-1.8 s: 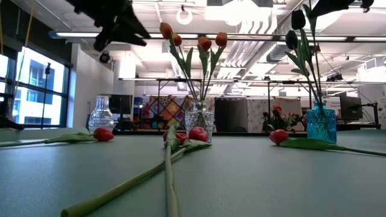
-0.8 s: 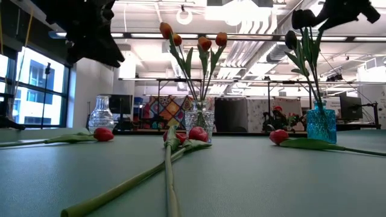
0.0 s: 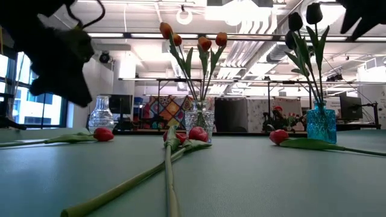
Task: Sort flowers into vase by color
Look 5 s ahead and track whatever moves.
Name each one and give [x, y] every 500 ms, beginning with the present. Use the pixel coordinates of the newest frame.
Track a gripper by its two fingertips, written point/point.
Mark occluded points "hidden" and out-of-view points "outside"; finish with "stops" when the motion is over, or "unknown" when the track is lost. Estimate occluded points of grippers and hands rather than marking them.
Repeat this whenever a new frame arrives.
red tulip: [71, 139] [74, 139] [76, 139] [78, 135] [92, 108] [111, 61] [117, 48] [113, 42] [113, 53] [112, 62] [110, 65]
robot's left gripper: [87, 105]/[91, 101] [85, 126]/[90, 123] [99, 136]/[104, 133] [98, 143]/[100, 142] [121, 107]/[121, 107] [126, 55]/[126, 55] [123, 29]/[123, 29] [117, 15]/[117, 15] [118, 33]/[118, 33] [118, 47]/[120, 46] [112, 44]/[120, 41]
robot's right gripper: [343, 35]/[352, 41] [370, 31]/[381, 37] [361, 37]/[372, 42] [354, 39]/[365, 44] [365, 36]/[375, 41] [349, 40]/[359, 45] [335, 48]/[344, 52] [332, 52]/[341, 55] [331, 52]/[340, 55] stops

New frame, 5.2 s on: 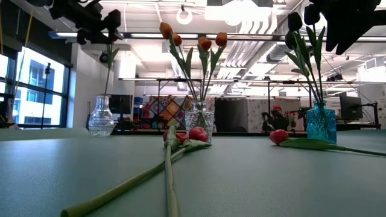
red tulip: [110, 65] [110, 69] [109, 74] [111, 74] stops
red tulip: [315, 144] [315, 144] [315, 144] [315, 144] [315, 144] [301, 131] [287, 118] [293, 74] [313, 2] [265, 7] [236, 11]
robot's left gripper: [115, 42]/[123, 38] [113, 47]/[120, 43] [108, 58]/[116, 53] [106, 34]/[114, 28] [107, 23]/[114, 16] [108, 20]/[113, 12] [111, 36]/[115, 27] [119, 39]/[121, 29] outside outside outside
robot's right gripper: [329, 52]/[338, 55] [341, 44]/[349, 49] [334, 34]/[341, 43] [335, 75]/[345, 86] [318, 115]/[326, 124] [332, 152]/[340, 157] [338, 156]/[338, 156] [274, 68]/[274, 68] outside outside outside

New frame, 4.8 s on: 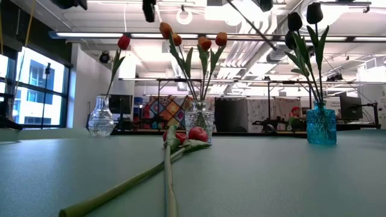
red tulip: [238, 11] [232, 10] [241, 7] [276, 2] [214, 92] [210, 128] [212, 131] [209, 97] [220, 28] [241, 4] [246, 5]
robot's left gripper: outside outside outside outside outside outside [164, 24]/[167, 12] [155, 26]/[158, 15] outside outside outside
robot's right gripper: outside outside outside outside outside [223, 43]/[224, 45] [224, 135]/[232, 135] [218, 117]/[218, 117] [206, 4]/[206, 4] outside outside

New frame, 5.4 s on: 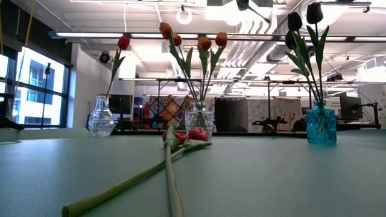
red tulip: [247, 6] [171, 6] [131, 19] [100, 32] [106, 46] [107, 65] [112, 75] stops
red tulip: [158, 168] [158, 168] [158, 168] [158, 168] [158, 168] [158, 168] [158, 168] [158, 168] [150, 168] [142, 169] [142, 159]
red tulip: [169, 162] [169, 162] [169, 162] [169, 162] [169, 162] [169, 162] [169, 162] [169, 162] [165, 162] stops
robot's left gripper: outside outside outside outside [110, 18]/[110, 18] [114, 44]/[114, 44] [109, 50]/[114, 49] [98, 24]/[104, 21] [92, 12]/[97, 7] [95, 20]/[99, 14] [97, 18]/[100, 12]
robot's right gripper: outside outside outside/[240, 5] [233, 6]/[237, 15] [233, 10]/[237, 18] [234, 11]/[237, 19] [235, 14]/[239, 22] [224, 70]/[232, 77] [192, 110]/[203, 119] [191, 128]/[202, 136] [186, 148]/[195, 154]

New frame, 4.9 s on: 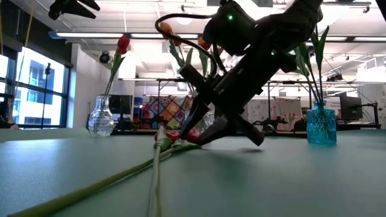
red tulip: [135, 169] [170, 117] [197, 63] [187, 9] [176, 7] [175, 7] [173, 6] [156, 8] [113, 14] [101, 20] [104, 24]
red tulip: [157, 162] [187, 165] [211, 168] stops
robot's left gripper: [97, 18]/[100, 12] [97, 17]/[101, 10] [104, 9]/outside outside outside outside outside outside outside [102, 10]/[102, 10] [109, 16]/[109, 16]
robot's right gripper: [184, 145]/[195, 154] [185, 130]/[185, 131] [188, 35]/[188, 35] outside outside outside outside outside outside/[207, 6] outside/[208, 9] [204, 1]/[209, 14]

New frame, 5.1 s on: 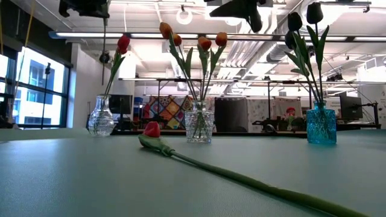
red tulip: [105, 25] [109, 37] [105, 51] [104, 62] [102, 70] [106, 74] stops
red tulip: [211, 168] [211, 168] [211, 168] [211, 168] [211, 168] [211, 168] [211, 168] [206, 168] [195, 166] [172, 84] [145, 19]
robot's left gripper: [109, 16]/[109, 16] [113, 28]/[113, 28] [107, 42]/[107, 42] [108, 50]/[108, 50] [104, 65]/[108, 64] [96, 58]/[104, 54] [89, 17]/[94, 11] [78, 12]/[80, 7] [77, 14]/[79, 9] [74, 9]/[74, 1] outside
robot's right gripper: [205, 2]/[209, 15] [205, 7]/[209, 19] [204, 10]/[209, 21] [203, 13]/[208, 24] [209, 37]/[215, 48] [207, 98]/[217, 107] [177, 125]/[189, 138] [150, 146]/[163, 155] [156, 157]/[161, 159] [141, 77]/[141, 77] outside

